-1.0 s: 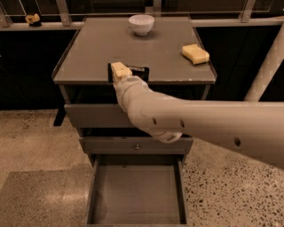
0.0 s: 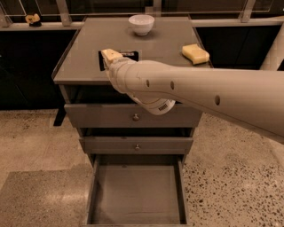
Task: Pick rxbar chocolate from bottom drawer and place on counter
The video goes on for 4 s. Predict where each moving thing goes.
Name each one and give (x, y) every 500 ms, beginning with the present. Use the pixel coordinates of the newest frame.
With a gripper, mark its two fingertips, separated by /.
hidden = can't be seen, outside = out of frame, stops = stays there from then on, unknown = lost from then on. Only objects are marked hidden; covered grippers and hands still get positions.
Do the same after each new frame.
black chocolate RXBAR: (118, 61) (134, 48) (147, 37) (154, 39) (156, 41) (156, 43) (153, 49) (151, 56) (150, 56)
robot gripper: (105, 52)/(108, 70) (121, 38)/(124, 57) (135, 27)/(136, 46) (143, 30)/(145, 47) (146, 32)/(148, 49) (146, 33)/(148, 51) (143, 40)/(145, 57) (141, 47)/(143, 63) (140, 47)/(142, 63)

